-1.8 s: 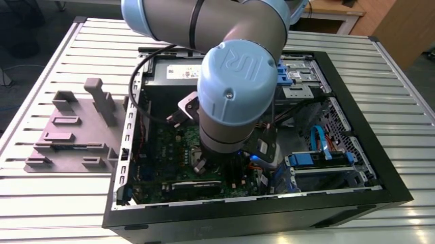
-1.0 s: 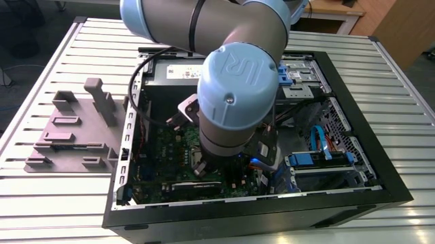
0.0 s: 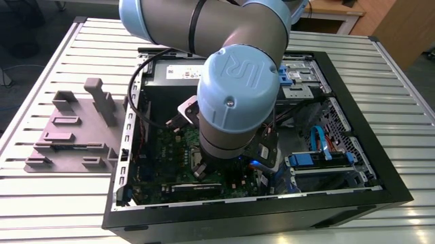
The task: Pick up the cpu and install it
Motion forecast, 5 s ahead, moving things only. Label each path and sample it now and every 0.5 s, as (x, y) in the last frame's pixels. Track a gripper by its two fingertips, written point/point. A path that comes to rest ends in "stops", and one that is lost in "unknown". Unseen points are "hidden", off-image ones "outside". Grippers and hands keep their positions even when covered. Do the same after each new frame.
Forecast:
gripper: (220, 170)/(220, 171) (220, 170)/(220, 171) (220, 170)/(220, 170) (221, 169)/(220, 169) (221, 168)/(221, 168) (221, 165)/(221, 166) (221, 164)/(221, 164) (218, 165)/(218, 165) (218, 164)/(218, 164) (218, 159)/(217, 159) (214, 159)/(213, 160)

